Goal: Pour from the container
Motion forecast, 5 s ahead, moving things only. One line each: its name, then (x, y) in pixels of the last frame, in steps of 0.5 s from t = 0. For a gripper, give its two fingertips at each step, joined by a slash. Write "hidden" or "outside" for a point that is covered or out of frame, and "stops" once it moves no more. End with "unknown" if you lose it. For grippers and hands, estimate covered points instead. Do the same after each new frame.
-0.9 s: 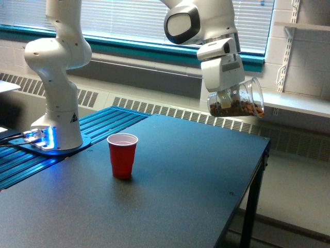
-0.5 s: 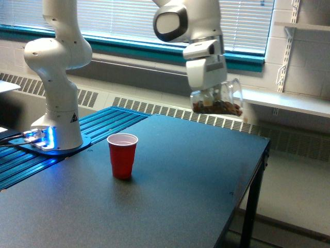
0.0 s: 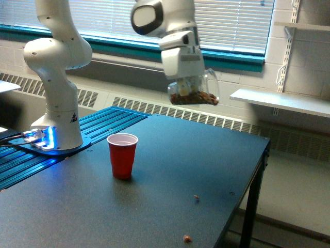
clear plastic container: (194, 89) (173, 86) (152, 88) (137, 89) (127, 88) (117, 86) (110, 81) (105, 83) (104, 90) (103, 96) (102, 102)
pile of almonds: (194, 99) (172, 96) (151, 99) (136, 98) (125, 97) (115, 94) (108, 90) (103, 91) (104, 98) (104, 106) (105, 113)
brown almond: (196, 197) (184, 203) stops
brown almond: (187, 239) (174, 240) stops
gripper: (191, 94)/(192, 94) (169, 91)/(170, 91) (149, 94)/(151, 94) (135, 93)/(137, 93) (125, 92)/(126, 92) (115, 90)/(116, 90) (108, 84)/(109, 85) (103, 85)/(104, 85) (102, 90)/(104, 90) (101, 98)/(103, 98) (100, 103)/(102, 103)

